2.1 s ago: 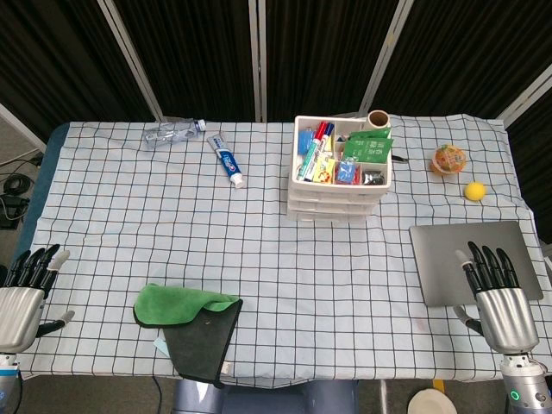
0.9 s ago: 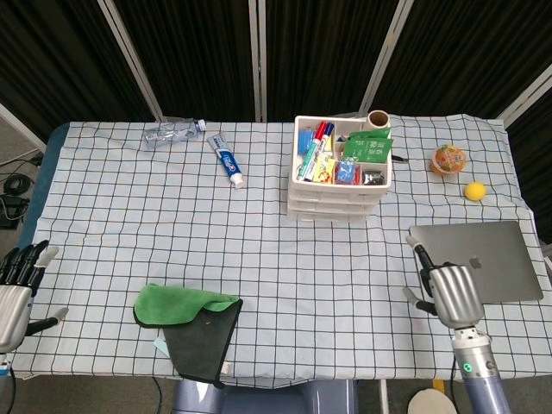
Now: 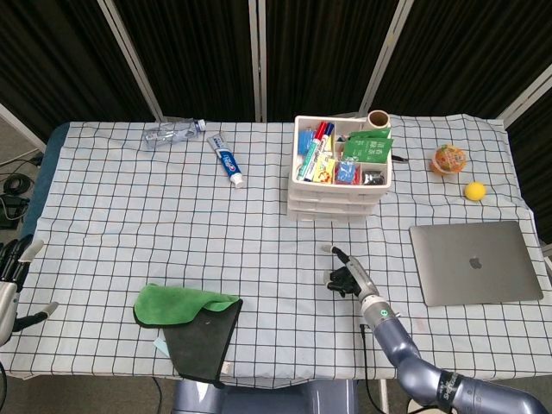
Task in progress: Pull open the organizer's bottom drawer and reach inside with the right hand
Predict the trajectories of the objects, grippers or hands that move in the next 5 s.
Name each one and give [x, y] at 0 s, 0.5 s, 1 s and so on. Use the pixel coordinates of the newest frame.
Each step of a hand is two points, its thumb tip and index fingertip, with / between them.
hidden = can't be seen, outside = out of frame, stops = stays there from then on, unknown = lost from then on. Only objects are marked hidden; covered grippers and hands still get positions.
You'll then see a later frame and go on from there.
white drawer organizer: [339, 167] [339, 167] [339, 167] [339, 167] [339, 167] [338, 167] [335, 170] [328, 176] [323, 184] [321, 188] [319, 191]
clear plastic drawer: [327, 214] [327, 214] [327, 214] [327, 214] [327, 214] [326, 214] [322, 216] [314, 223] [311, 230] [310, 236] [308, 242]
left hand: [56, 304]/[42, 242] [60, 304]/[47, 242] [61, 303]/[49, 241] [64, 305]/[53, 243] [65, 306]/[55, 245] [65, 306]/[55, 245] [66, 307]/[56, 245] [66, 308]/[58, 246] [68, 310]/[61, 249] stops
right hand: [327, 275]/[323, 248] [314, 254]/[313, 233] [311, 247]/[321, 223] [314, 241]/[324, 219] [314, 238]/[317, 220] [313, 235]/[314, 219] [310, 236]/[313, 221] [305, 243]/[306, 227] [304, 252]/[303, 236] [304, 263]/[301, 245] [304, 274]/[303, 254]

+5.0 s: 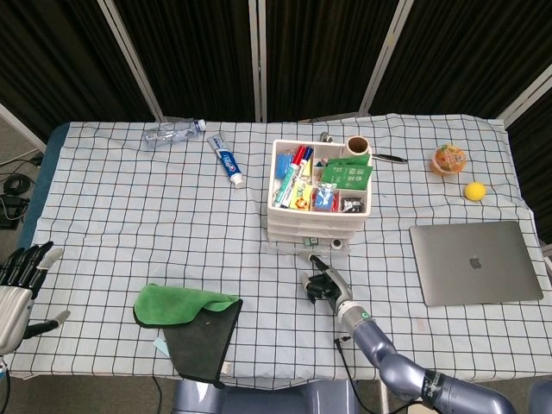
white drawer organizer: [319, 191] [319, 191] [319, 191] [319, 191] [319, 191] [318, 192] [315, 192] [313, 194] [312, 195] [311, 199] [310, 202]
clear plastic drawer: [308, 242] [308, 242] [308, 242] [308, 242] [308, 242] [306, 247] [303, 257] [301, 263] [300, 265] [300, 269] [299, 272]
small green and white tile: [311, 241] [311, 241] [311, 241] [311, 241] [311, 241] [311, 248] [309, 266] [307, 273] [305, 276] [304, 281] [303, 284]
dark metal clip: hidden hidden hidden hidden hidden hidden [310, 247] [309, 250] [308, 252] [307, 257] [306, 260]
tan eraser: hidden hidden hidden hidden hidden hidden [329, 251] [327, 255] [326, 258] [325, 262] [324, 265]
small white ring: [337, 243] [337, 243] [337, 243] [337, 243] [337, 243] [336, 250] [332, 268] [330, 277] [330, 281] [330, 286] [329, 289]
left hand: [69, 312]/[61, 250] [65, 315]/[55, 254] [61, 318]/[49, 257] [63, 320]/[52, 258] stops
right hand: [304, 274]/[303, 254] [309, 281]/[313, 257] [325, 281]/[325, 253] [338, 286]/[334, 243] [340, 285]/[337, 244] [339, 286]/[336, 249] [336, 288]/[333, 263] [333, 286]/[330, 274] [332, 287]/[328, 278] [331, 296]/[328, 283] [328, 307]/[323, 283]

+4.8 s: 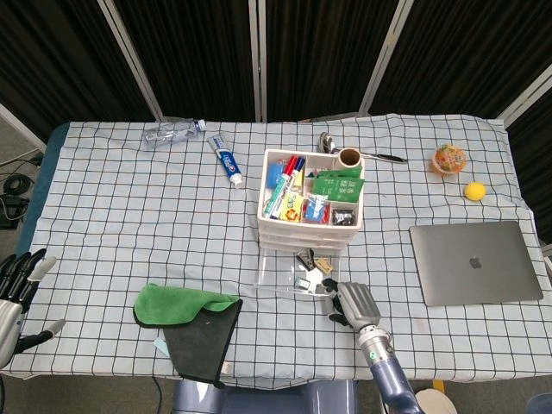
left hand: [65, 321]/[55, 259] [63, 320]/[53, 258] [62, 320]/[51, 257] [60, 317]/[47, 255] [58, 314]/[45, 251] [58, 315]/[45, 252] [59, 317]/[47, 254] [60, 318]/[48, 255] [63, 318]/[51, 255] [64, 315]/[53, 253] [62, 312]/[51, 249]
right hand: [329, 307]/[326, 287] [326, 307]/[319, 276] [324, 310]/[314, 273] [321, 300]/[313, 267] [317, 283]/[315, 258] [316, 281]/[318, 260] [314, 282]/[318, 261] [306, 287]/[301, 272] [307, 291]/[297, 274] [306, 293]/[292, 271] [306, 291]/[289, 269]

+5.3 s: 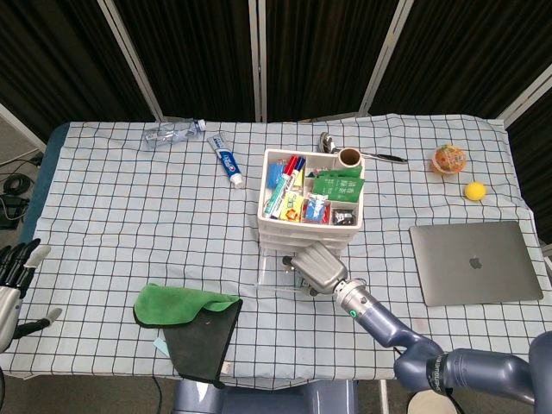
left hand: [60, 310]/[49, 247] [64, 310]/[56, 247] [68, 309]/[60, 247] [69, 308]/[62, 247] [70, 308]/[63, 246] [70, 307]/[63, 246] [71, 306]/[64, 245] [72, 306]/[66, 244] [73, 305]/[67, 243] [75, 304]/[70, 242] [77, 304]/[72, 242]
right hand: [306, 290]/[287, 268] [313, 288]/[292, 268] [316, 289]/[294, 271] [313, 291]/[294, 277] [310, 290]/[294, 279] [307, 290]/[290, 279] [307, 289]/[291, 282] [306, 289]/[291, 283] stops

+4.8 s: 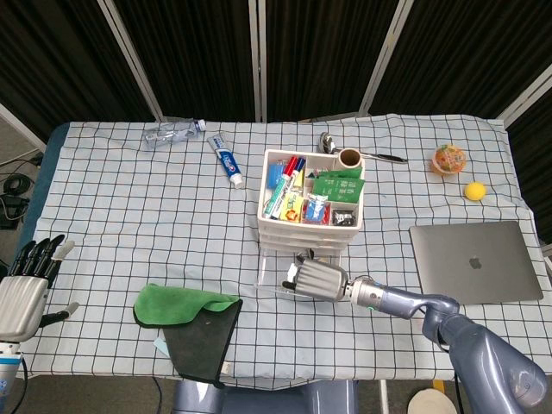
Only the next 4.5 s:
left hand: [78, 304]/[73, 242] [75, 304]/[70, 242] [73, 304]/[67, 242] [72, 305]/[65, 242] [73, 306]/[66, 244] [73, 309]/[67, 248] [73, 315]/[67, 253] [77, 318]/[72, 256] [78, 318]/[72, 256] [78, 312]/[72, 251]
right hand: [304, 290]/[292, 286] [304, 291]/[293, 288] [304, 291]/[293, 288] [301, 292]/[290, 289] [303, 286]/[291, 282] [318, 273]/[306, 266] [353, 273]/[342, 266] [382, 274]/[369, 262] [405, 274]/[395, 247] [442, 282]/[449, 232]

